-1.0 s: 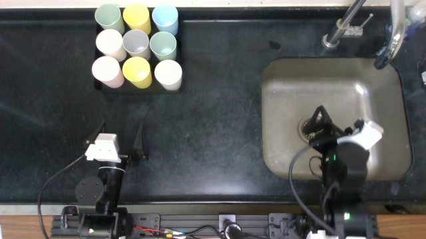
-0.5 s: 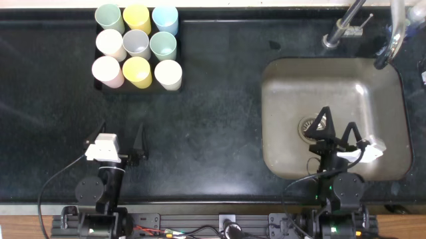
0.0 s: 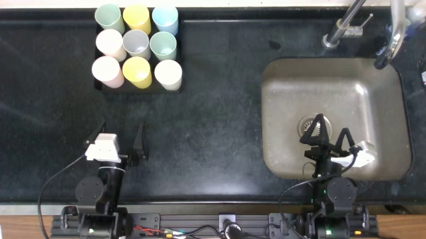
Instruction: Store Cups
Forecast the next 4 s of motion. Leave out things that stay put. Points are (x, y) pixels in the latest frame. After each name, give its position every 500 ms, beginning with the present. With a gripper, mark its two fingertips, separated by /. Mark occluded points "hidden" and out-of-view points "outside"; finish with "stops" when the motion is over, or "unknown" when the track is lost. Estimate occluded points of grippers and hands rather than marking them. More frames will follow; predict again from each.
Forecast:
robot's right gripper: (320, 115)/(345, 128) (324, 114)/(348, 127) (324, 114)/(348, 127) (320, 114)/(347, 126) (303, 118)/(338, 121) (298, 119)/(334, 120) stops

